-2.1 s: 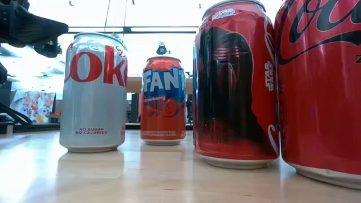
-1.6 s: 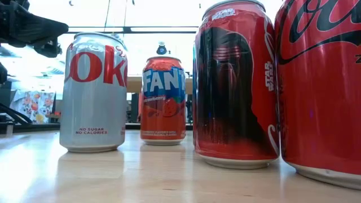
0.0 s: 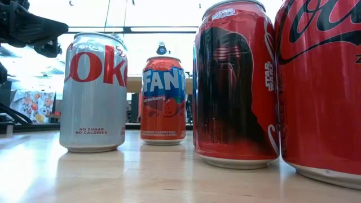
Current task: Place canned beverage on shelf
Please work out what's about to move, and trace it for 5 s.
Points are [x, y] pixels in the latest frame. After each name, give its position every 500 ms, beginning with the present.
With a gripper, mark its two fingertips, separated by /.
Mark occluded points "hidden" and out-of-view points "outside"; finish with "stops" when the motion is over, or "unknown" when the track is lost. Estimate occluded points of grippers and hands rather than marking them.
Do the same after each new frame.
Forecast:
robot's left gripper: [67, 28]/[67, 28] [67, 28]/[67, 28] [67, 28]/[67, 28] [76, 11]/[76, 11] [79, 1]/[79, 1] outside outside outside outside outside outside
robot's right gripper: [281, 32]/[281, 32] [281, 32]/[281, 32] [281, 32]/[281, 32] [282, 29]/[282, 29] [286, 16]/[286, 16] outside [274, 1]/[274, 1] [245, 13]/[245, 13] [247, 29]/[246, 35] [257, 16]/[254, 32] outside/[201, 19]

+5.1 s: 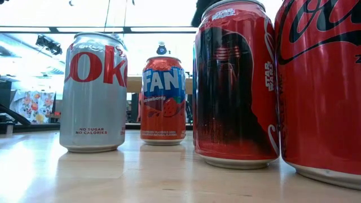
strawberry Fanta can: [163, 100] [163, 100] [163, 100] [163, 100] [167, 97] [176, 66] [189, 41] [203, 42] hidden hidden hidden
robot's right gripper: [194, 2]/[190, 20] [167, 13]/[161, 32] [148, 42]/[147, 55] [155, 68]/[153, 78] [158, 75]/[157, 82] [170, 35]/[167, 47] [187, 7]/[182, 21] [200, 24]/[196, 33] [204, 33]/[202, 40] [211, 47]/[210, 52] [207, 53]/[207, 57]

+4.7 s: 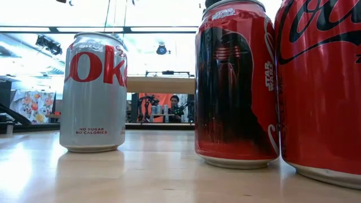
robot's right gripper: [211, 48]/[210, 53] [205, 55]/[204, 60] [212, 59]/[211, 63] [212, 58]/[211, 63] [213, 62]/[212, 66] [212, 63]/[211, 68] [211, 63]/[210, 68] [208, 62]/[208, 67] [205, 61]/[206, 66] [198, 49]/[199, 54] [192, 34]/[191, 42]

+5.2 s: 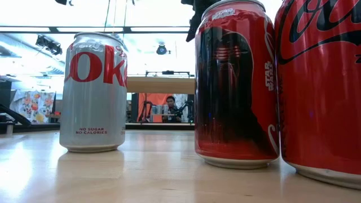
robot's right gripper: [189, 27]/[187, 37] [191, 12]/[186, 26] outside/[186, 12] outside outside outside/[221, 3] [252, 5]/[229, 26] [264, 25]/[237, 44] [277, 51]/[246, 64] [278, 80]/[248, 86] [275, 90]/[250, 95]

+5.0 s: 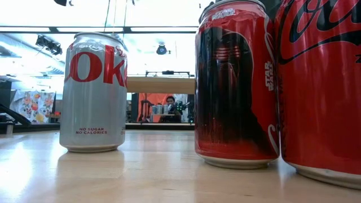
slim blue and silver can: hidden hidden hidden hidden [200, 36] [190, 27] [185, 30] [181, 35] [181, 40] [181, 41] [187, 43]
robot's left gripper: outside outside outside outside outside outside outside outside outside [117, 1]/outside [145, 8]/[151, 6]
robot's right gripper: [275, 90]/[250, 95] [267, 90]/[249, 94] [244, 65]/[234, 72] [222, 46]/[217, 54] [205, 24]/[201, 33] [190, 16]/[188, 24] [185, 25]/[185, 31] [181, 31]/[183, 35] [179, 36]/[181, 39] [179, 37]/[180, 39] [186, 41]/[186, 42]

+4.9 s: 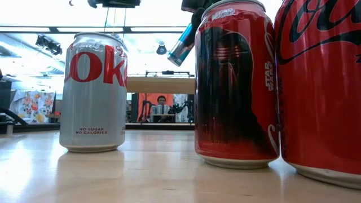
robot's left gripper: [138, 6]/[144, 4] [165, 28]/[171, 25] [176, 44]/[184, 43] [184, 45]/[192, 44] [184, 46]/[191, 46] [185, 47]/[191, 46] [184, 48]/[190, 48] [183, 49]/[189, 48] [182, 48]/[188, 46] [188, 50]/[192, 46] [190, 55]/[195, 50]
robot's right gripper: [186, 41]/[186, 43] [193, 37]/[191, 39] [194, 35]/[191, 37] [191, 34]/[189, 37] [190, 34]/[188, 37] [190, 34]/[188, 37] [188, 32]/[187, 36] [193, 7]/[192, 12] outside outside/[210, 3] [217, 3]/[216, 12]

